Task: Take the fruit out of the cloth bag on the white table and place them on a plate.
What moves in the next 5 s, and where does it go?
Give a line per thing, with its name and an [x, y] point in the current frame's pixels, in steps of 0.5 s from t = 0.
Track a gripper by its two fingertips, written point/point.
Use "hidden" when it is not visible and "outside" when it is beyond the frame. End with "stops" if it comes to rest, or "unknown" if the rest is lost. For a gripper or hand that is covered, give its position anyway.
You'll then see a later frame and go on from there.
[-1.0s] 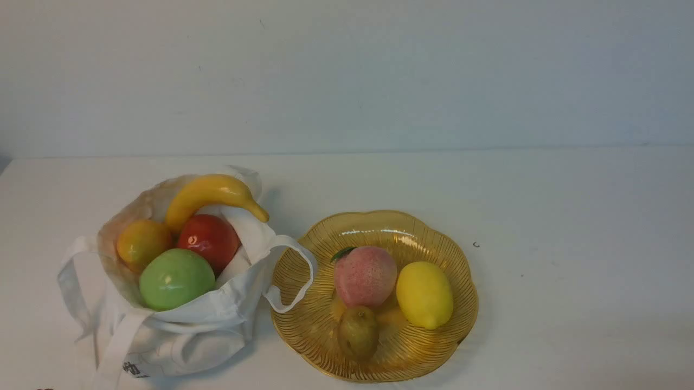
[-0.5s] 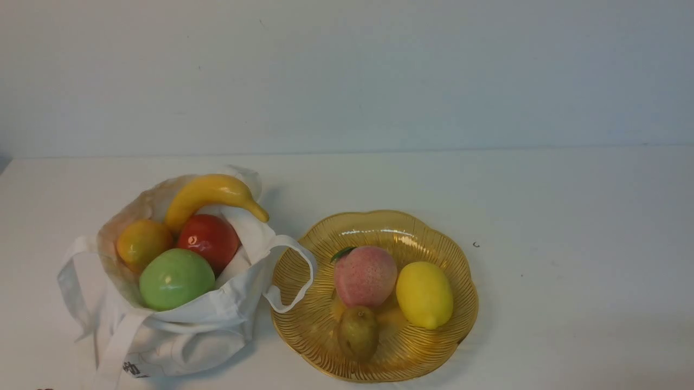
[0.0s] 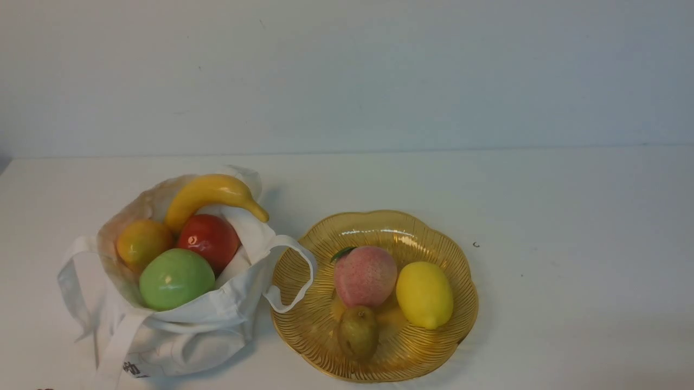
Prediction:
yellow banana: [213, 196] [213, 196] [213, 196] [213, 196] [213, 196] [213, 198] [213, 199] [218, 195] [224, 188] [230, 202] [274, 270]
white cloth bag: [181, 277] [181, 277] [181, 277] [181, 277] [181, 277] [181, 277] [181, 277] [181, 270] [182, 258] stops
green apple: [177, 281] [177, 281] [177, 281] [177, 281] [177, 281] [177, 281] [177, 282] [176, 276] [174, 264] [171, 255] [166, 256]
red apple: [207, 244] [207, 244] [207, 244] [207, 244] [207, 244] [207, 244] [207, 244] [209, 240] [212, 232] [215, 225] hidden
orange fruit: [144, 245] [144, 245] [144, 245] hidden hidden [144, 245] [144, 245] [147, 238] [153, 225] [157, 215] hidden
robot's left gripper: outside outside outside [97, 364]/[97, 364] [132, 277]/[147, 272] [185, 213]/[229, 182] [206, 218]/[225, 174] [200, 204]/[210, 170] [202, 196]/[212, 173] [250, 199]/[267, 182] [269, 250]/[293, 242]

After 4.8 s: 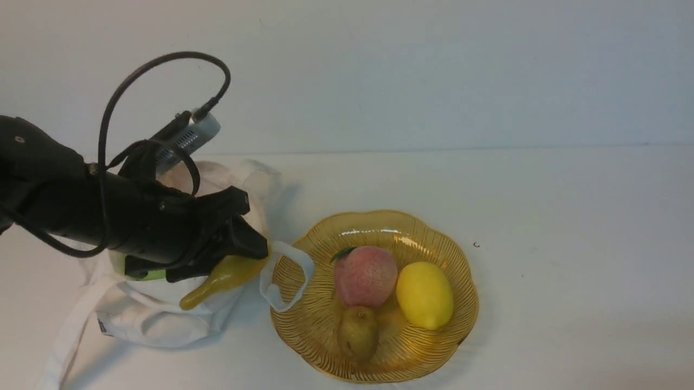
yellow banana: [229, 263] [342, 281] [350, 262] [353, 257] [348, 266] stops
robot's left gripper: [240, 264]/[262, 251] [343, 282]/[368, 286] [354, 268]/[381, 275] [357, 231]/[407, 247] [285, 149]/[291, 150] [141, 305]/[141, 305] [105, 336]/[105, 336] [109, 353]/[109, 353] [80, 381]/[80, 381] outside outside

